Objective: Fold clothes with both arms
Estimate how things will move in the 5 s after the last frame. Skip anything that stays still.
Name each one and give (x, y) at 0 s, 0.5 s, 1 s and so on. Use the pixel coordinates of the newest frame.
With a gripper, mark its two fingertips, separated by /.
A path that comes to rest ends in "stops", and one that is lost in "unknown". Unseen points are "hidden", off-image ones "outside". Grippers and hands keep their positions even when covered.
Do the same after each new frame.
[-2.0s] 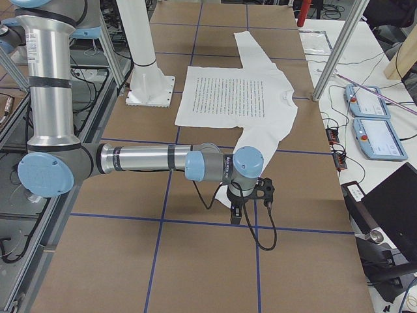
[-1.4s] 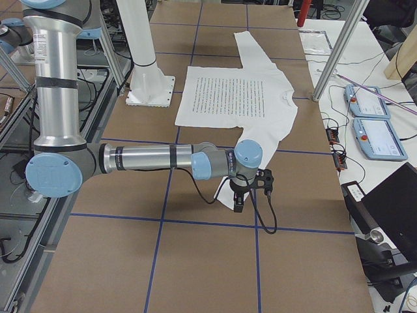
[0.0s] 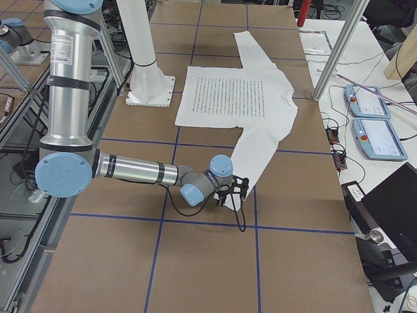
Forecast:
white long-sleeved printed shirt: (244, 104) (244, 104) (243, 103) (242, 101) (241, 99) (240, 97) (239, 95) stops
robot's left gripper: outside outside outside outside outside outside outside outside outside (240, 10)/(240, 14) (243, 23)/(244, 27)
robot's right gripper: (225, 192)/(223, 203) (222, 196)/(222, 196) (227, 179)/(227, 180) (247, 147)/(247, 147) (263, 105)/(262, 106) (266, 77)/(266, 77) (261, 59)/(260, 59) (255, 55)/(254, 56) (257, 46)/(251, 56) (252, 49)/(243, 61) (248, 61)/(239, 73)

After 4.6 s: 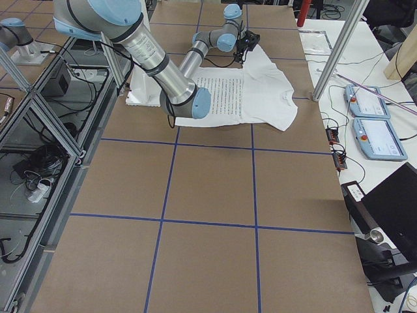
robot's left gripper: (241, 12)/(241, 16) (243, 25)/(243, 28) (239, 32)/(239, 35) (236, 35)/(237, 37) (235, 34)/(235, 37) (235, 36)/(235, 36) (243, 37)/(243, 37) (252, 53)/(252, 53) (254, 66)/(255, 66) (249, 89)/(249, 89) (242, 100)/(242, 100)
robot's right gripper: (251, 52)/(242, 63) (248, 62)/(239, 74) (247, 65)/(239, 77) (247, 66)/(239, 78) (247, 66)/(239, 79) (247, 67)/(238, 79) (247, 69)/(239, 82) (250, 84)/(242, 97) (248, 95)/(240, 108) (244, 105)/(238, 119) (244, 106)/(237, 120)

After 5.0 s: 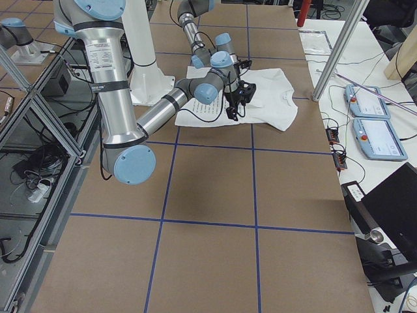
robot's left gripper: (242, 100)/(242, 100) (239, 105)/(239, 105) (236, 101)/(240, 100) (235, 89)/(239, 85) (236, 73)/(241, 71) (234, 68)/(238, 66) stops
robot's right gripper: (244, 106)/(237, 120) (244, 106)/(237, 120) (240, 104)/(234, 118) (225, 91)/(218, 104) (202, 88)/(194, 99) (185, 104)/(176, 114) (180, 113)/(171, 122) (179, 116)/(170, 124) (178, 118)/(170, 126) (179, 119)/(172, 125) (180, 120)/(173, 126)

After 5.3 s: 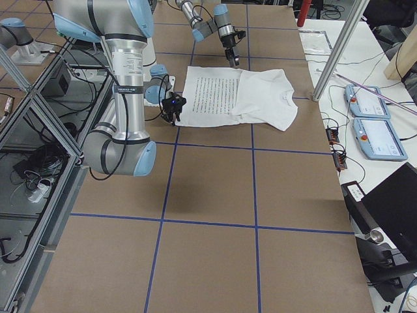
robot's left gripper: (233, 68)/(238, 66) (232, 67)/(237, 65) (212, 67)/(217, 70) (194, 62)/(198, 68) (188, 64)/(193, 69) (188, 67)/(191, 70) (189, 68)/(189, 68) (185, 63)/(185, 63) (177, 59)/(177, 59) (191, 57)/(191, 57) (220, 60)/(220, 60)
robot's right gripper: (179, 121)/(174, 125) (178, 122)/(178, 122) (180, 118)/(180, 118) (180, 118)/(180, 118) (180, 118)/(180, 119) (180, 119)/(180, 119) (180, 118)/(180, 118) (177, 115)/(177, 115) (168, 110)/(168, 110) (181, 106)/(181, 107) (212, 103)/(211, 103)

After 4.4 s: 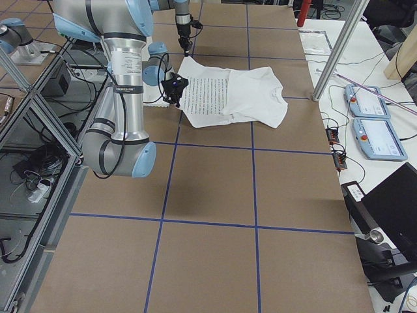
white long-sleeved printed shirt: (231, 94) (239, 95) (248, 96) (252, 96) (253, 96) stops
robot's left gripper: (187, 58)/(187, 58) (217, 60)/(217, 60) (241, 54)/(241, 55) (253, 55)/(253, 55) (260, 65)/(260, 65) (268, 60)/(268, 60) stops
robot's right gripper: (179, 107)/(179, 107) (208, 103)/(208, 103) (239, 106)/(239, 106) (261, 107)/(261, 107) (271, 114)/(271, 114) (266, 120)/(266, 120) (266, 121)/(266, 121) (267, 119)/(267, 119) (272, 111)/(269, 115) (249, 108)/(244, 115) (232, 108)/(225, 116)

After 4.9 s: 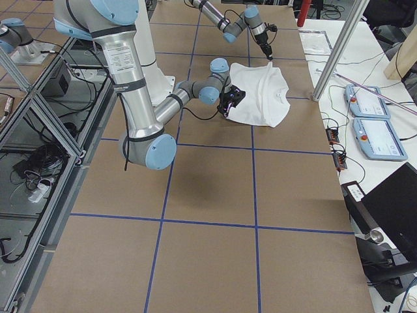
white long-sleeved printed shirt: (257, 95) (257, 95) (257, 95) (256, 95) (247, 96) (221, 102) (201, 107) stops
robot's left gripper: (270, 60)/(271, 61) (269, 60)/(271, 61) (269, 60)/(271, 61) (269, 60)/(270, 61) (268, 59)/(270, 59) (256, 57)/(258, 57) (232, 59)/(235, 59) (218, 64)/(224, 64) (210, 71)/(217, 74) (208, 73)/(214, 77) (208, 74)/(214, 77)
robot's right gripper: (234, 108)/(227, 115) (228, 109)/(221, 116) (228, 113)/(223, 118) (226, 115)/(226, 115) (211, 106)/(211, 106) (173, 98)/(172, 98) (156, 98)/(154, 100) (178, 84)/(168, 92) (200, 80)/(189, 89) (206, 82)/(195, 92) (206, 84)/(195, 93)

